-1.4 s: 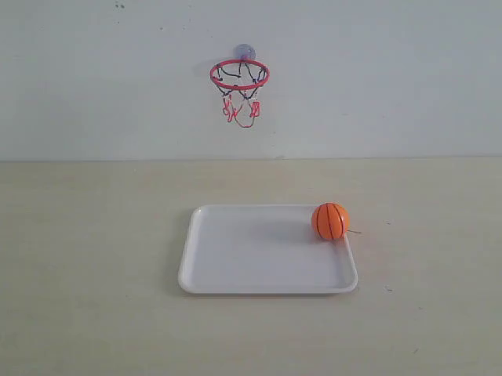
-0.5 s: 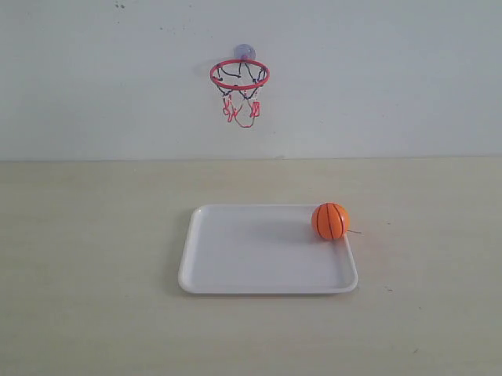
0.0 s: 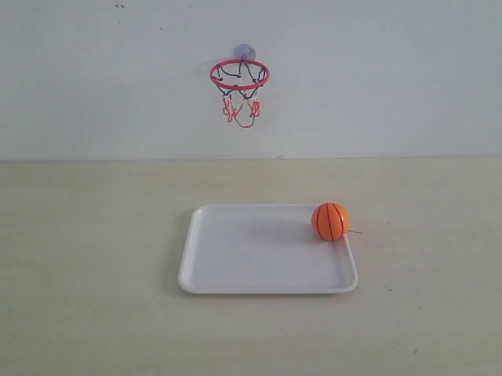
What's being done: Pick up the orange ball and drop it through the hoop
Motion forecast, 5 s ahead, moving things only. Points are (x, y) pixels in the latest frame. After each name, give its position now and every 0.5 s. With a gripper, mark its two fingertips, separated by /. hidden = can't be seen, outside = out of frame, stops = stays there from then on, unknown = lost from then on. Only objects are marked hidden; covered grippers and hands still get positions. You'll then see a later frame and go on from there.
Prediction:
robot's right gripper: outside outside outside outside outside (465, 81)/(465, 81) (337, 146)/(337, 146) (326, 181)/(370, 164) (306, 208)/(350, 200) (301, 216)/(344, 210) (301, 221)/(344, 216)

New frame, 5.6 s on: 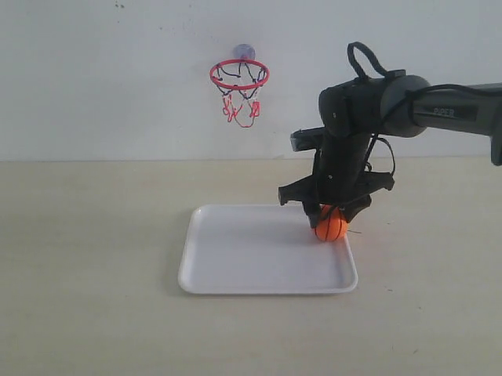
small orange basketball: (329, 223) (327, 178) (331, 161) (325, 111) (319, 60) (293, 45) (253, 28) (246, 40) (242, 53) (225, 129) (176, 149)
robot's right gripper: (312, 224)/(344, 219) (309, 179)/(343, 174) (313, 163)/(348, 156) (313, 137)/(349, 132) (299, 46)/(335, 51) (272, 24)/(302, 29) (242, 30)/(266, 33) (242, 40)/(267, 41) (233, 42)/(258, 41) (233, 38)/(269, 39) (281, 30)/(281, 30)

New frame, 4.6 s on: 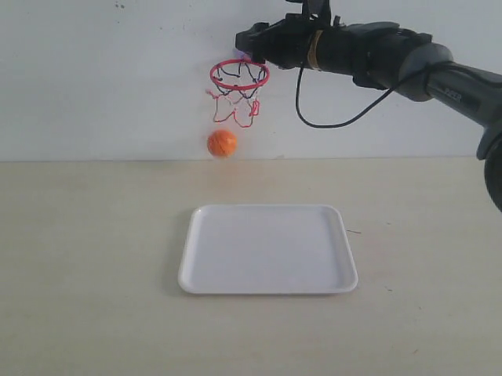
small orange basketball: (222, 144) (165, 150) (113, 156) (83, 166) (67, 181) (69, 193) (90, 195) (105, 187) (105, 184) (102, 187) (98, 190)
robot's right gripper: (236, 39)/(262, 40) (305, 30)/(305, 30) (383, 24)/(383, 24) outside outside outside outside outside outside outside outside

